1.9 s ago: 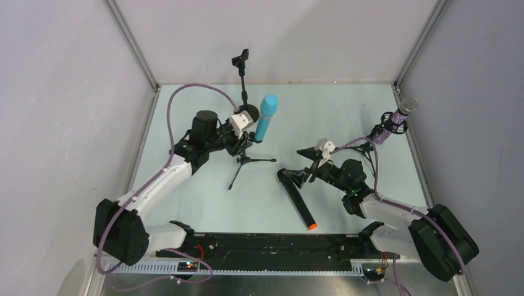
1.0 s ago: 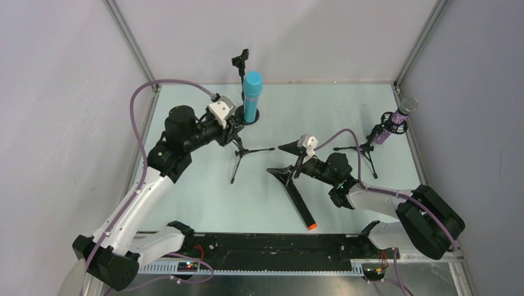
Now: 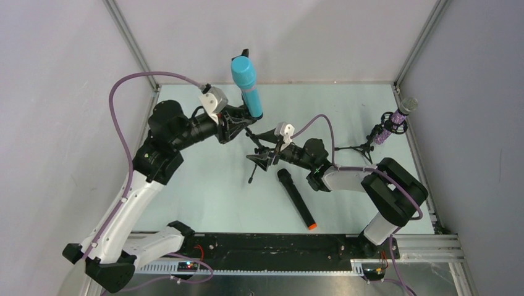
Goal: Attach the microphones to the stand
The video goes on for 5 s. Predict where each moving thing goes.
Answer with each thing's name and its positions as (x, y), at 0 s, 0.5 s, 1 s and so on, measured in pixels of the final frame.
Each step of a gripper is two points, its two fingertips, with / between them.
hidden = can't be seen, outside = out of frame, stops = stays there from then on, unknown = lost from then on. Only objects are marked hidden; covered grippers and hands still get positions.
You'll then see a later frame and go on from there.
blue microphone: (246, 85) (244, 80) (243, 79) (246, 82) (241, 77) (234, 74) (222, 70) (206, 65) (199, 59) (198, 57) (195, 74)
black tripod microphone stand: (258, 147) (257, 146) (256, 146) (250, 148) (243, 146) (232, 143) (220, 140) (205, 137) (201, 134) stops
robot's left gripper: (246, 111)/(252, 120) (243, 109)/(249, 117) (242, 109)/(248, 116) (239, 112)/(246, 119) (233, 110)/(241, 115) (224, 107)/(232, 112) (210, 104)/(219, 108) (195, 100)/(204, 103) (190, 94)/(199, 96) (189, 93)/(198, 95) (181, 88)/(195, 92)
robot's right gripper: (246, 155)/(255, 136) (248, 155)/(255, 140) (247, 152)/(259, 132) (253, 144)/(267, 121) (263, 153)/(276, 133) (268, 158)/(282, 140) stops

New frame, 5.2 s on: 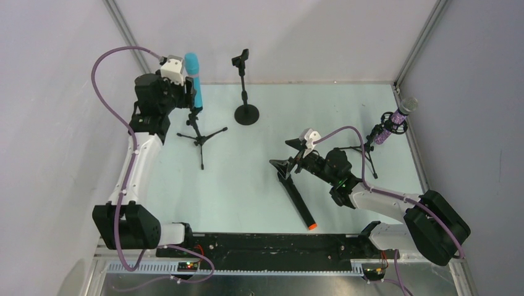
black round-base microphone stand: (245, 92) (245, 92) (245, 92) (245, 92) (245, 92) (245, 92) (245, 92) (246, 92) (248, 102) (251, 125) (253, 143)
robot's left gripper: (179, 86)/(195, 90) (174, 83)/(199, 89) (181, 77)/(205, 82) (207, 68)/(226, 69) (232, 60)/(253, 63) (232, 49)/(256, 54) (237, 54)/(255, 60) (245, 57)/(251, 59) (249, 66)/(255, 69) (255, 90)/(260, 95) (256, 115)/(260, 121)
robot's right gripper: (270, 159)/(285, 141) (270, 159)/(285, 141) (270, 160)/(285, 142) (271, 161)/(286, 144) (274, 159)/(290, 143) (279, 157)/(295, 142) stops

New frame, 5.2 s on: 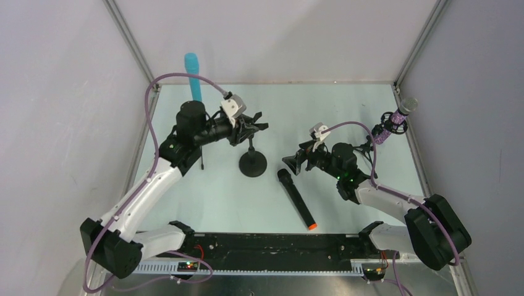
black round-base microphone stand: (253, 149) (258, 152) (262, 151) stops
black microphone with orange end: (296, 199) (296, 199) (296, 199) (296, 199) (296, 199) (296, 199) (296, 199) (296, 199) (296, 199) (302, 195) (307, 187)
robot's left gripper: (255, 121)/(259, 128) (258, 125)/(262, 132) (266, 121)/(269, 127) (266, 115)/(272, 129) (265, 107)/(274, 131) (253, 96)/(267, 121) (257, 94)/(270, 116) (260, 102)/(271, 123) (255, 108)/(267, 131) (256, 112)/(268, 135) (258, 114)/(271, 138)
robot's right gripper: (283, 158)/(299, 145) (284, 160)/(300, 147) (287, 162)/(304, 152) (287, 163)/(304, 153) (287, 163)/(304, 154) (286, 164)/(303, 155) (286, 163)/(304, 155) (285, 175)/(304, 165) (286, 186)/(304, 175) (289, 189)/(301, 181) (300, 177)/(308, 173)

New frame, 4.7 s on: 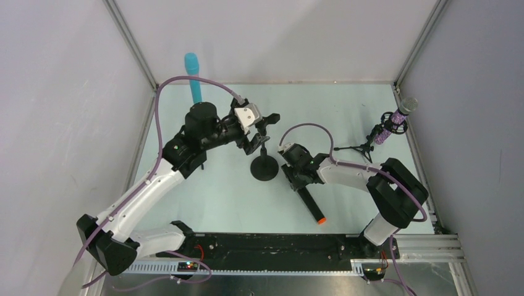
black microphone with orange end: (304, 193) (308, 184) (311, 182) (309, 182) (307, 177) (307, 164) (311, 152) (309, 147) (308, 142) (307, 136) (304, 139)
robot's left gripper: (258, 113)/(270, 137) (258, 114)/(271, 137) (256, 115)/(269, 139) (249, 111)/(264, 136) (247, 118)/(262, 142) (246, 120)/(261, 145) (248, 121)/(264, 145) (250, 113)/(267, 137) (253, 114)/(268, 141) (270, 121)/(279, 152) (297, 143)/(301, 166)
robot's right gripper: (294, 185)/(301, 181) (297, 177)/(309, 172) (298, 180)/(313, 173) (301, 178)/(309, 175) (297, 176)/(305, 172) (295, 152)/(303, 149) (302, 144)/(309, 139) (298, 144)/(305, 138) (298, 138)/(304, 130) (302, 129)/(306, 119) (297, 134)/(300, 124)

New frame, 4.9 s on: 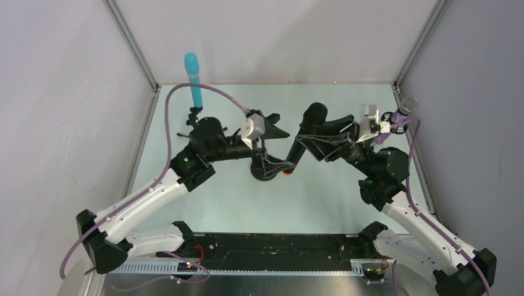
black microphone with orange end: (305, 138) (303, 140) (301, 145) (299, 147) (298, 146) (298, 148) stops
robot's left gripper: (290, 136)/(295, 164) (303, 156)/(303, 166) (298, 164)/(299, 173) (298, 163)/(299, 172) (296, 155)/(300, 176) (289, 140)/(297, 167) (271, 107)/(285, 135) (248, 93)/(265, 117) (258, 106)/(266, 131) (261, 109)/(268, 131) (264, 112)/(269, 129)
robot's right gripper: (298, 133)/(301, 123) (297, 134)/(300, 125) (294, 143)/(303, 121) (291, 142)/(293, 135) (289, 145)/(291, 136) (289, 148)/(292, 140) stops

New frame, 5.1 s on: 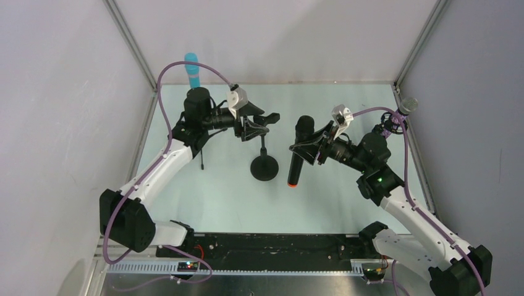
black round-base microphone stand: (264, 150) (266, 149) (267, 151) (270, 160) (273, 170) stops
black microphone with orange end: (300, 150) (302, 149) (305, 148) (310, 145) (315, 142) (316, 141) (315, 141) (314, 140) (314, 134) (311, 130) (311, 130)
robot's left gripper: (264, 113)/(269, 129) (267, 120)/(268, 124) (268, 121)/(270, 128) (274, 132)/(275, 141) (279, 144)/(279, 153) (279, 142)/(280, 155) (272, 131)/(276, 159) (266, 132)/(273, 160) (264, 133)/(272, 159) (265, 132)/(273, 158) (270, 133)/(277, 159)
robot's right gripper: (291, 145)/(295, 139) (292, 145)/(297, 139) (296, 142)/(301, 135) (303, 136)/(309, 130) (306, 136)/(313, 130) (307, 136)/(313, 130) (306, 136)/(313, 130) (305, 135)/(311, 129) (304, 131)/(311, 123) (300, 130)/(306, 120) (300, 129)/(305, 119)

